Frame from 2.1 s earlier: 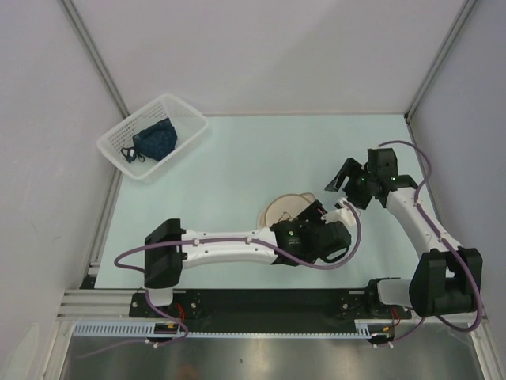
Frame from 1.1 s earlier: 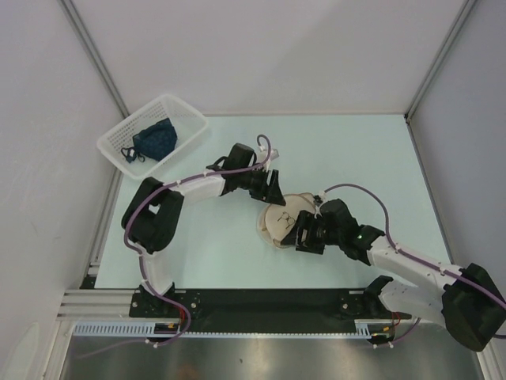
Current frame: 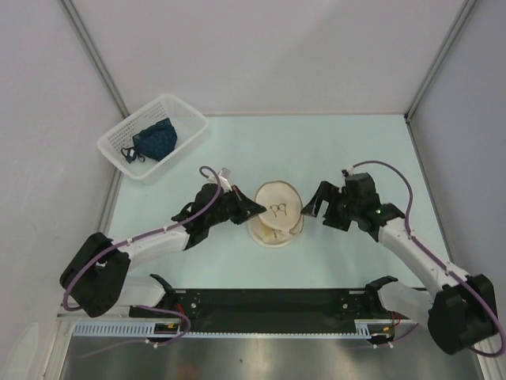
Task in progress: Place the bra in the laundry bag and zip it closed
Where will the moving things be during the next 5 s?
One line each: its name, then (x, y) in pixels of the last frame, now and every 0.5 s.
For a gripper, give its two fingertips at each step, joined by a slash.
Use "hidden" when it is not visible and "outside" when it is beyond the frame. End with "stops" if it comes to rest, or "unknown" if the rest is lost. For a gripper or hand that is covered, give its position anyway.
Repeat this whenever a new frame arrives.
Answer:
round beige mesh laundry bag: (277, 214) (278, 214) (278, 213) (277, 214) (275, 216) (270, 223) (267, 229) (267, 229) (267, 231) (269, 232) (270, 235)
robot's left gripper: (265, 208)/(265, 208) (271, 204)/(271, 204) (270, 202)/(270, 202) (269, 204)/(269, 204) (256, 205)/(268, 200) (260, 228)/(269, 233) (259, 229)/(273, 236) (268, 228)/(272, 230) (258, 221)/(258, 221) (260, 224)/(260, 224) (267, 234)/(267, 234)
robot's right gripper: (302, 212)/(322, 222) (288, 229)/(300, 229) (286, 233)/(299, 221) (280, 238)/(290, 222) (284, 223)/(284, 223) (278, 229)/(278, 229) (279, 233)/(279, 233) (278, 233)/(278, 233) (281, 233)/(281, 233) (284, 225)/(287, 220) (278, 240)/(287, 220)

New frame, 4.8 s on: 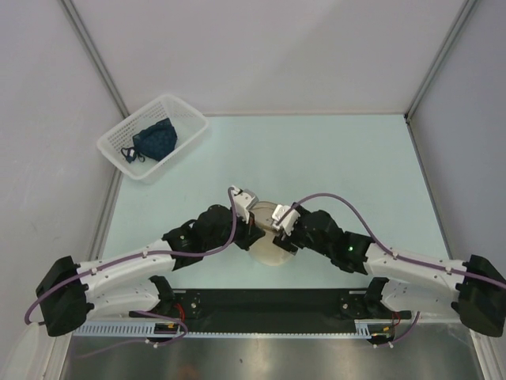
round beige mesh laundry bag: (270, 234) (270, 237) (270, 238) (263, 236) (259, 236) (255, 232) (251, 229) (257, 234) (258, 233) (239, 220) (246, 229)
robot's left gripper: (264, 232)/(264, 232) (267, 235)/(267, 235) (251, 222)/(251, 222) (251, 216)/(251, 216) (254, 221)/(254, 221) (242, 213)/(242, 213) (243, 209)/(243, 209) (249, 215)/(249, 215) (249, 211)/(249, 211) (241, 204)/(241, 204) (240, 206)/(240, 206)
robot's right gripper: (279, 236)/(289, 216) (275, 240)/(279, 230) (281, 229)/(282, 228) (270, 231)/(280, 210) (258, 227)/(260, 221) (278, 219)/(278, 219) (262, 230)/(272, 205) (254, 220)/(256, 217) (278, 217)/(281, 210) (251, 219)/(260, 195) (253, 208)/(253, 208)

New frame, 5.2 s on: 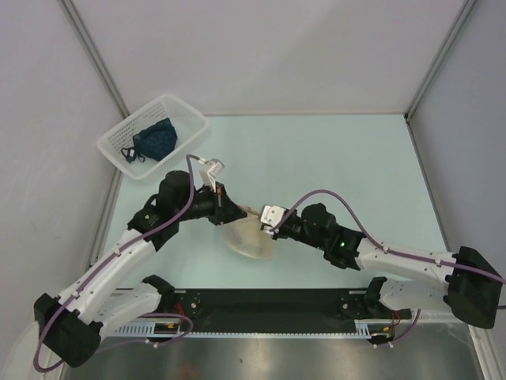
round beige mesh laundry bag: (250, 233) (256, 232) (252, 248) (244, 267) (244, 269) (244, 261) (241, 248) (238, 248) stops
robot's left gripper: (243, 211)/(243, 211) (222, 194)/(222, 194) (234, 208)/(242, 211) (222, 222)/(239, 223) (231, 245)/(241, 244) (236, 229)/(236, 229) (230, 227)/(230, 227) (224, 228)/(224, 228) (224, 229)/(224, 229) (224, 229)/(224, 229) (218, 231)/(228, 222)
robot's right gripper: (261, 213)/(261, 213) (279, 210)/(279, 210) (261, 239)/(264, 219) (261, 257)/(272, 236) (262, 263)/(275, 257) (265, 240)/(283, 234) (257, 271)/(272, 265) (237, 280)/(247, 272) (239, 288)/(250, 278) (239, 284)/(246, 278) (243, 278)/(243, 278)

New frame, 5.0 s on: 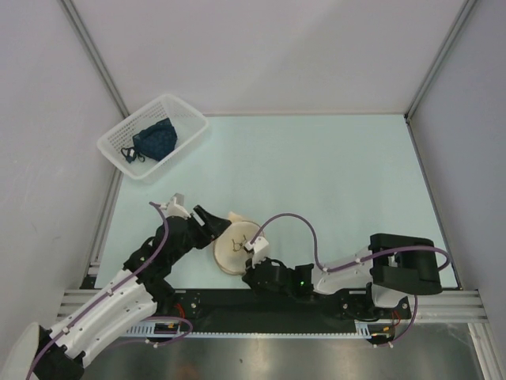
round beige mesh laundry bag: (238, 245) (239, 240) (241, 235) (244, 234) (255, 232) (265, 228) (274, 220) (276, 211) (277, 212) (277, 212) (289, 210)
robot's left gripper: (217, 231)/(230, 222) (222, 248)/(238, 241) (230, 246)/(230, 246) (231, 240)/(231, 240) (244, 236)/(244, 236) (253, 233)/(253, 233) (230, 214)/(243, 219) (262, 255)/(277, 263) (270, 241)/(282, 245) (272, 238)/(279, 240) (267, 228)/(267, 228)
robot's right gripper: (243, 277)/(243, 277) (251, 261)/(251, 261) (259, 259)/(259, 259) (270, 254)/(270, 254) (276, 228)/(295, 227) (277, 239)/(286, 239) (284, 230)/(284, 230) (281, 220)/(281, 220) (282, 221)/(282, 221) (282, 221)/(282, 221) (288, 217)/(288, 217)

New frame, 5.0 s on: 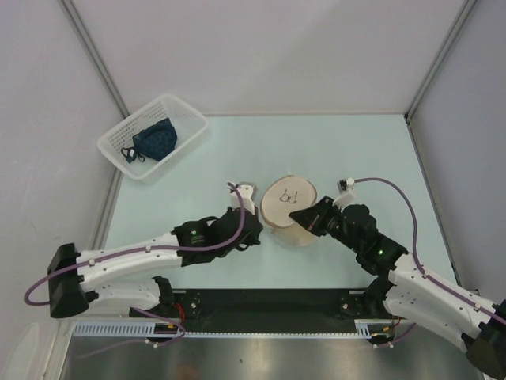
round beige mesh laundry bag: (289, 210) (289, 208) (289, 217) (289, 219) (283, 218) (263, 216) (263, 219) stops
robot's left gripper: (261, 225)/(261, 225) (248, 229)/(256, 234) (244, 224)/(265, 224) (258, 232)/(271, 227) (258, 215)/(258, 215) (242, 222)/(242, 222) (246, 226)/(246, 226) (248, 228)/(248, 228) (240, 227)/(240, 227) stops
robot's right gripper: (291, 214)/(291, 214) (292, 213)/(292, 213) (291, 218)/(293, 219) (288, 224)/(289, 225) (288, 224)/(293, 224) (269, 242)/(283, 236) (254, 251)/(265, 247) (256, 245)/(261, 243) (277, 245)/(277, 245) (252, 250)/(260, 248) (253, 248)/(258, 247)

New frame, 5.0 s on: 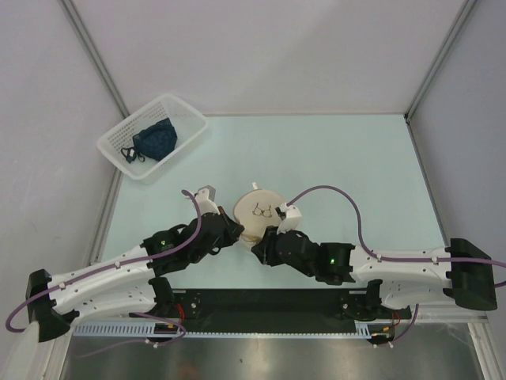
robot's left gripper: (242, 227)/(242, 227) (243, 228)/(243, 228) (242, 226)/(242, 226) (244, 224)/(244, 224) (248, 224)/(248, 224) (238, 229)/(257, 233) (257, 259)/(270, 260) (267, 258)/(283, 261) (264, 249)/(272, 250) (248, 242)/(248, 242) (245, 237)/(245, 237)
robot's right gripper: (253, 248)/(258, 247) (257, 243)/(257, 243) (277, 248)/(277, 248) (264, 257)/(277, 253) (283, 235)/(296, 241) (282, 236)/(284, 237) (278, 236)/(279, 236) (275, 234)/(276, 235) (272, 236)/(273, 237) (281, 233)/(281, 233) (288, 216)/(288, 216)

